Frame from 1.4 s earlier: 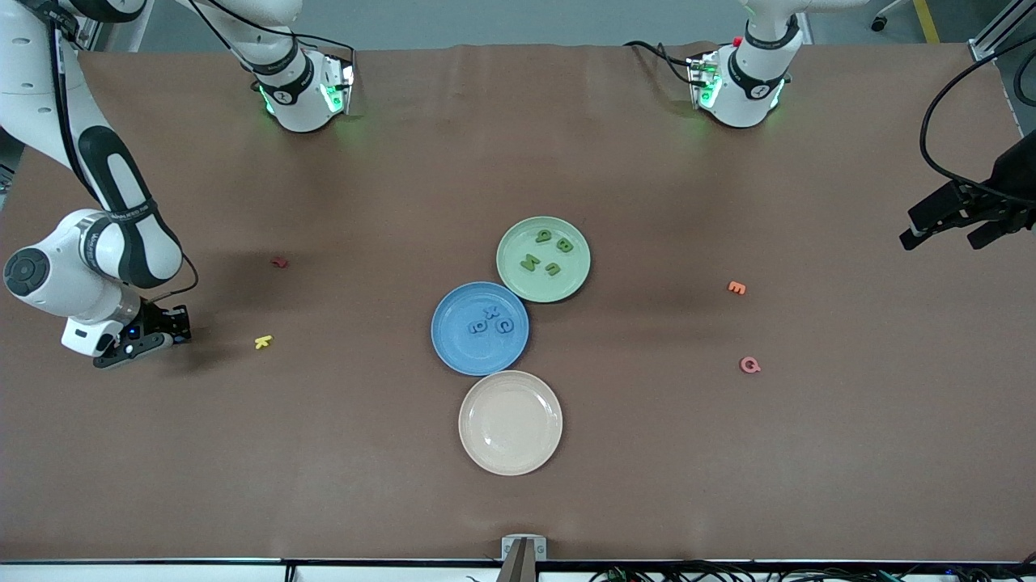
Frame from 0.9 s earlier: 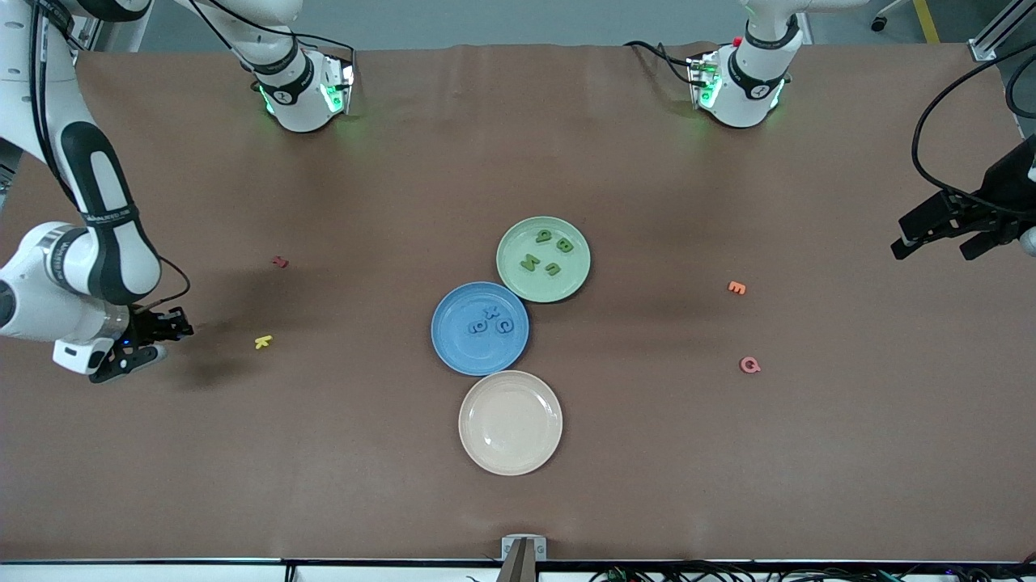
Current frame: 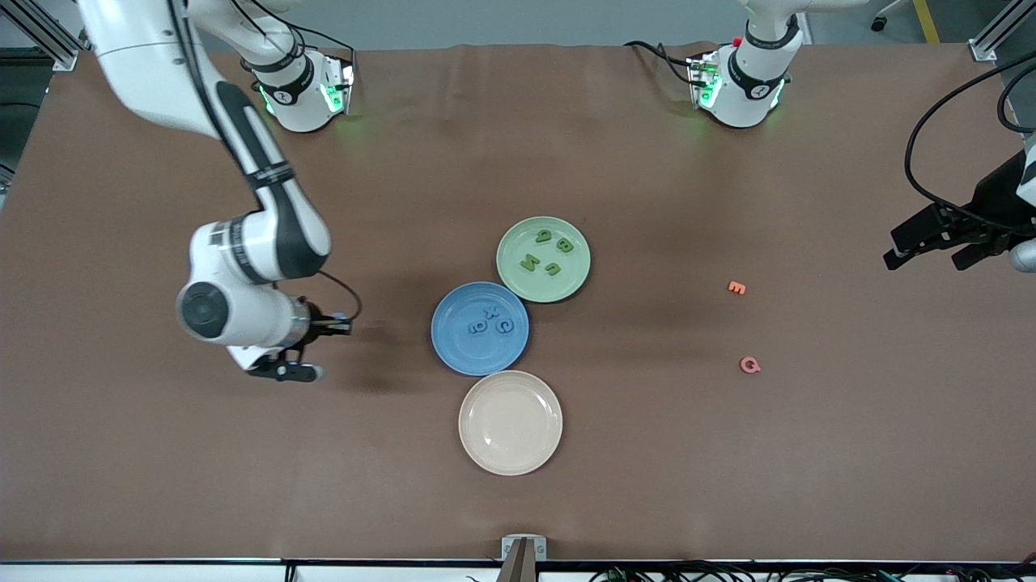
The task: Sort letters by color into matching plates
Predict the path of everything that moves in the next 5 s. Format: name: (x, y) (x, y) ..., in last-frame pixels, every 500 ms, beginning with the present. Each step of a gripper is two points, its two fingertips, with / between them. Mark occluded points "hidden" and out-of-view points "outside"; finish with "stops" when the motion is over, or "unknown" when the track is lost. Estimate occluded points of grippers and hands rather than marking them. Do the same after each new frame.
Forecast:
blue letter m: (338, 320) (432, 314) (456, 314) stops
robot's right gripper: (334, 327)/(346, 328) (422, 317)/(434, 320) (449, 314)/(460, 318) (450, 313)/(461, 318) (440, 311)/(470, 322) (424, 314)/(463, 327) (337, 303)/(385, 311) (210, 274)/(263, 280) (149, 263)/(208, 273) (127, 251)/(185, 263) (98, 221)/(159, 232)

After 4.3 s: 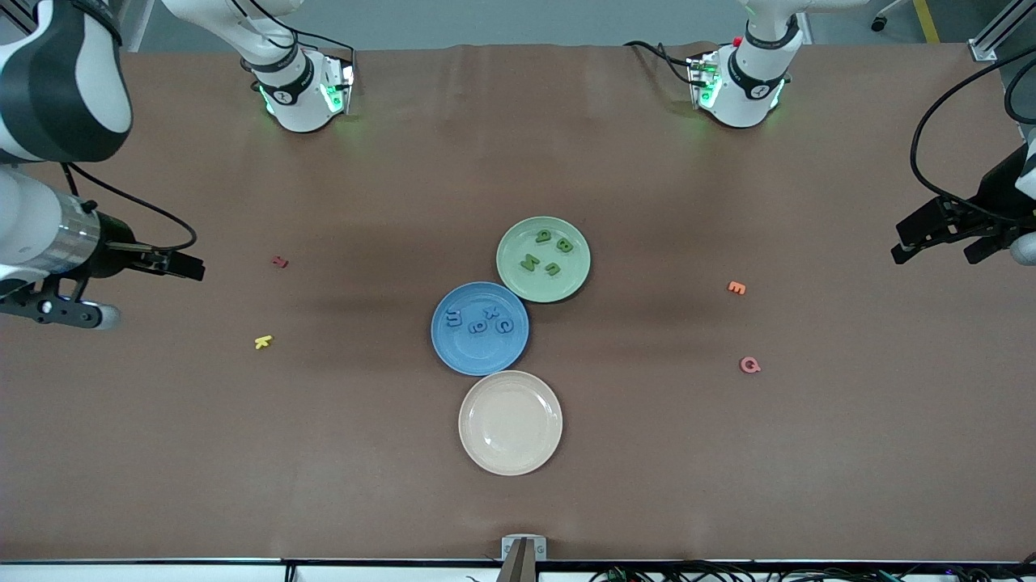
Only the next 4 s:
robot's right gripper: (142, 262)/(200, 273) (111, 233)/(171, 246) (79, 205)/(140, 216) (62, 181)/(124, 193) (53, 166)/(116, 177) (41, 172)/(104, 181) (34, 176)/(101, 179) stops

